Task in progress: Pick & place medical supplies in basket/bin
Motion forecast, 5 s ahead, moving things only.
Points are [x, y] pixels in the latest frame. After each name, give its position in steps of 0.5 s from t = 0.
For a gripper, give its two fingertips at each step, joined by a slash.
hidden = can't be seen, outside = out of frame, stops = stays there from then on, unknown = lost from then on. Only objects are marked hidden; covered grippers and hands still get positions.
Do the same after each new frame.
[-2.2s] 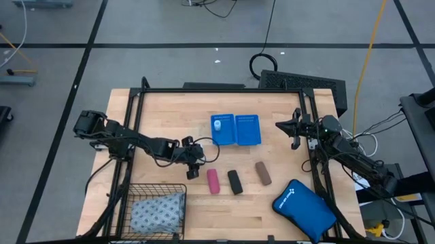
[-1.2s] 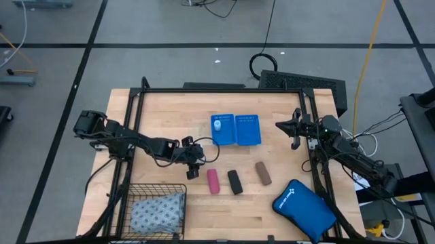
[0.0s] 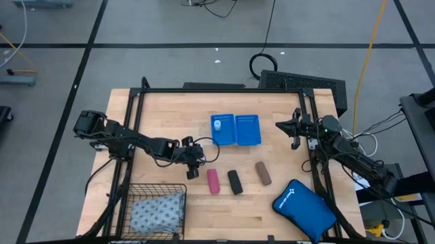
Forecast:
small white bottle: [199, 159] [199, 159] [201, 158] [209, 151] [220, 132] [227, 121] [227, 124] stops
robot's left gripper: [202, 156]/[204, 162] [202, 156]/[204, 162] [202, 156]/[204, 162] [212, 150]/[213, 157] [221, 122]/[224, 128] [227, 117]/[230, 122] [226, 121]/[230, 126] [226, 121]/[230, 128] [226, 119]/[230, 127] [219, 115]/[223, 123] [207, 123]/[211, 132]

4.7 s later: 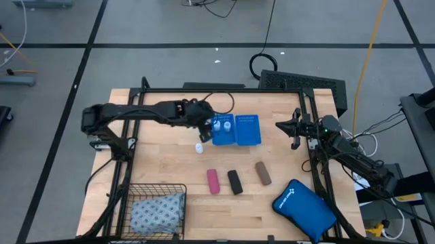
robot's left gripper: [208, 117]/[212, 126] [204, 127]/[207, 136] [195, 134]/[198, 143] [197, 142]/[200, 150] [199, 143]/[201, 151] stops

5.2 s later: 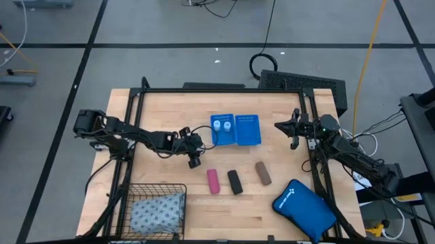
small white bottle: [199, 148] [199, 148] [199, 148] [199, 148] [200, 148] [206, 145] [216, 135] [219, 129] [219, 135] stops
robot's left gripper: [201, 143]/[203, 151] [201, 144]/[203, 151] [201, 143]/[203, 151] [201, 143]/[203, 151] [201, 144]/[203, 150] [207, 141]/[209, 147] [218, 125]/[221, 132] [218, 123]/[221, 129] [220, 131]/[223, 137] stops

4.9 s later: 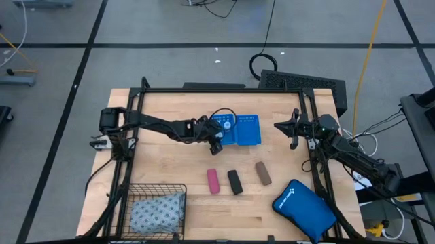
robot's left gripper: [219, 131]/[223, 138] [219, 129]/[222, 135] [202, 114]/[206, 122] [159, 96]/[160, 104] [137, 108]/[139, 117] [151, 111]/[157, 117] [158, 113]/[160, 122] [159, 119]/[159, 128] [167, 128]/[167, 136] [171, 133]/[171, 141] [171, 133]/[171, 142]

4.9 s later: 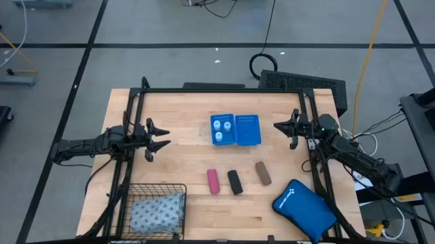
brown bandage roll: [263, 174] [263, 174] [263, 174] [263, 174] [263, 174] [263, 174] [263, 174] [264, 173] [265, 172] [263, 168] [246, 141]
robot's right gripper: [274, 126]/[274, 126] [277, 119]/[277, 119] [280, 109]/[280, 109] [282, 134]/[282, 134] [273, 189]/[267, 180] [251, 178]/[252, 167] [257, 173]/[262, 165] [258, 175]/[263, 167] [265, 169]/[271, 162] [259, 167]/[262, 163] [236, 139]/[240, 135]

